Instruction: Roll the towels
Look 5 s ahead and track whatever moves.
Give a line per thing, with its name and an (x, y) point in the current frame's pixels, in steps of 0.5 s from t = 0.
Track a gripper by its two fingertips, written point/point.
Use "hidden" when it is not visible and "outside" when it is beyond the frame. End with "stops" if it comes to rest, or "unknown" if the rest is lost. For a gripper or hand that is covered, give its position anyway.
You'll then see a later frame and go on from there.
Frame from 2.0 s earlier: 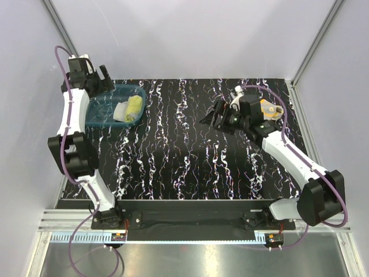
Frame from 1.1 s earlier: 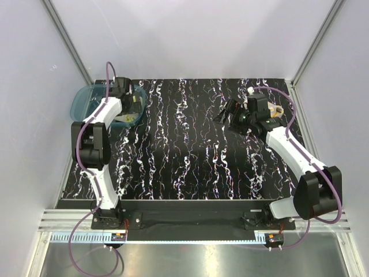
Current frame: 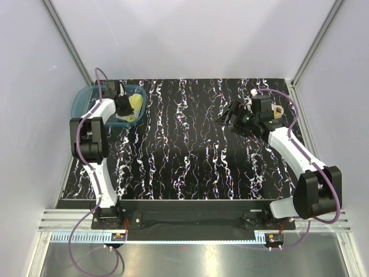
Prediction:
orange and grey patterned towel: (265, 117) (265, 117) (265, 117) (265, 117) (265, 117) (265, 117) (265, 117) (265, 117) (265, 116) (257, 116) (227, 129)
robot's left gripper: (132, 114)/(132, 113) (131, 112)/(132, 111) (132, 106)/(132, 104) (130, 119)/(135, 106) (120, 108)/(128, 95) (129, 103)/(144, 97) (126, 123)/(143, 120) (126, 128)/(143, 124) (127, 128)/(143, 124) (127, 128)/(144, 124) (135, 126)/(151, 125)
robot's right gripper: (217, 122)/(231, 130) (218, 119)/(232, 127) (219, 118)/(233, 126) (218, 118)/(232, 126) (223, 113)/(239, 120) (257, 118)/(272, 129) (245, 122)/(257, 134) (241, 124)/(248, 133) (249, 125)/(249, 126) (247, 117)/(247, 117) (229, 97)/(229, 97)

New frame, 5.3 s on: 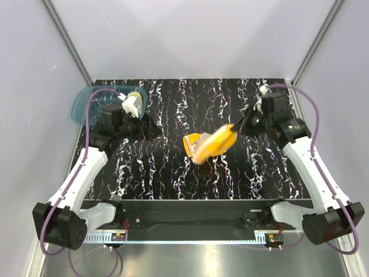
orange and grey patterned towel: (210, 144) (217, 119) (224, 98) (211, 155) (194, 163) (190, 165) (190, 165) (190, 165) (190, 165) (187, 156) (186, 154)
robot's left gripper: (146, 130)/(162, 132) (169, 148)/(184, 151) (161, 135)/(177, 137) (143, 131)/(161, 132) (116, 131)/(136, 129) (135, 155)/(150, 150) (147, 165)/(156, 161) (153, 161)/(153, 161) (153, 161)/(153, 161) (150, 147)/(150, 147) (148, 143)/(148, 143)
robot's right gripper: (232, 129)/(232, 129) (233, 144)/(233, 144) (235, 64)/(235, 64) (176, 133)/(176, 133) (157, 157)/(175, 154) (228, 138)/(243, 146) (227, 142)/(240, 150) (230, 147)/(241, 155) (227, 149)/(231, 152) (231, 143)/(231, 143) (218, 170)/(233, 175)

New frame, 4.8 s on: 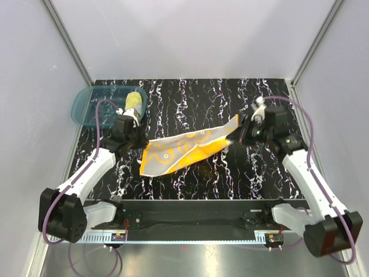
orange and grey patterned towel: (184, 150) (187, 157) (187, 157) (187, 157) (187, 157) (186, 157) (185, 158) (185, 158) (186, 158) (187, 157) (192, 155)
robot's right gripper: (227, 138)/(228, 138) (225, 160)/(241, 169) (220, 146)/(229, 150) (213, 142)/(223, 145) (221, 147)/(221, 147) (225, 141)/(225, 141) (213, 152)/(222, 153) (219, 156)/(227, 156) (222, 156)/(229, 156) (228, 155)/(228, 155) (246, 141)/(246, 141)

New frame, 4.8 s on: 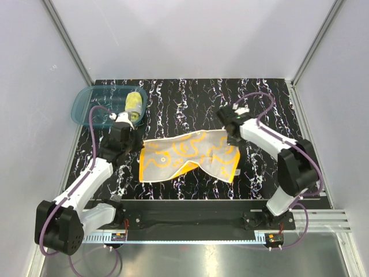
orange and grey patterned towel: (190, 155) (195, 155) (197, 155) (197, 155) (197, 155) (197, 155) (197, 154) (197, 154) (194, 154) (194, 154) (192, 143)
robot's left gripper: (142, 142)/(142, 142) (145, 134)/(145, 134) (134, 128)/(152, 123) (141, 163)/(153, 158) (149, 177)/(158, 171) (146, 181)/(159, 172) (151, 181)/(153, 179) (149, 181)/(149, 181) (142, 174)/(142, 174) (142, 173)/(142, 173) (141, 153)/(141, 153)
robot's right gripper: (238, 145)/(238, 145) (238, 135)/(246, 136) (244, 131)/(262, 136) (242, 156)/(258, 167) (237, 162)/(252, 174) (238, 162)/(252, 173) (239, 162)/(251, 171) (244, 162)/(252, 169) (245, 166)/(250, 170) (245, 170)/(245, 170) (245, 149)/(245, 149)

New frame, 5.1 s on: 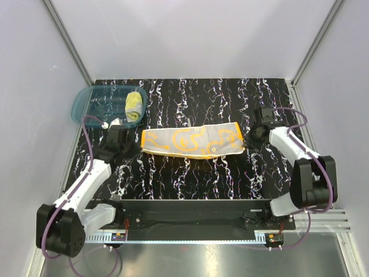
orange and grey patterned towel: (192, 141) (188, 133) (186, 129) (186, 126) stops
robot's left gripper: (140, 148)/(140, 148) (140, 137)/(140, 137) (137, 136)/(137, 136) (132, 139)/(143, 129) (129, 140)/(142, 129) (142, 150)/(154, 139) (150, 146)/(151, 145) (149, 150)/(150, 149) (150, 150)/(151, 149) (151, 149)/(152, 148) (145, 151)/(156, 143)
robot's right gripper: (245, 146)/(245, 146) (240, 127)/(240, 127) (235, 118)/(235, 118) (226, 101)/(237, 109) (229, 100)/(240, 110) (233, 117)/(245, 127) (232, 135)/(242, 144) (227, 131)/(231, 135) (228, 132)/(228, 132) (226, 107)/(226, 107) (221, 101)/(233, 111)

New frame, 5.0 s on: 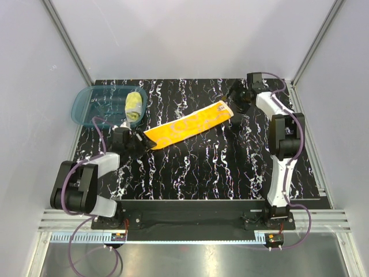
orange and grey patterned towel: (185, 126) (185, 126) (185, 126) (185, 126) (187, 129) (194, 136) (201, 143) (203, 144) (199, 143) stops
robot's left gripper: (146, 151)/(155, 144) (130, 141)/(144, 131) (115, 151)/(133, 143) (113, 153)/(131, 146) (111, 152)/(130, 145) (119, 151)/(136, 145) (152, 155)/(168, 153) (169, 160)/(183, 159) (182, 167)/(193, 167) (172, 171)/(186, 170) (175, 166)/(181, 166)
robot's right gripper: (221, 100)/(232, 110) (181, 124)/(196, 132) (150, 140)/(164, 149) (147, 142)/(157, 150) (155, 149)/(155, 149) (199, 177)/(205, 180) (233, 142)/(247, 154) (221, 123)/(232, 131) (204, 110)/(213, 116) (206, 112)/(221, 118) (211, 162)/(219, 167)

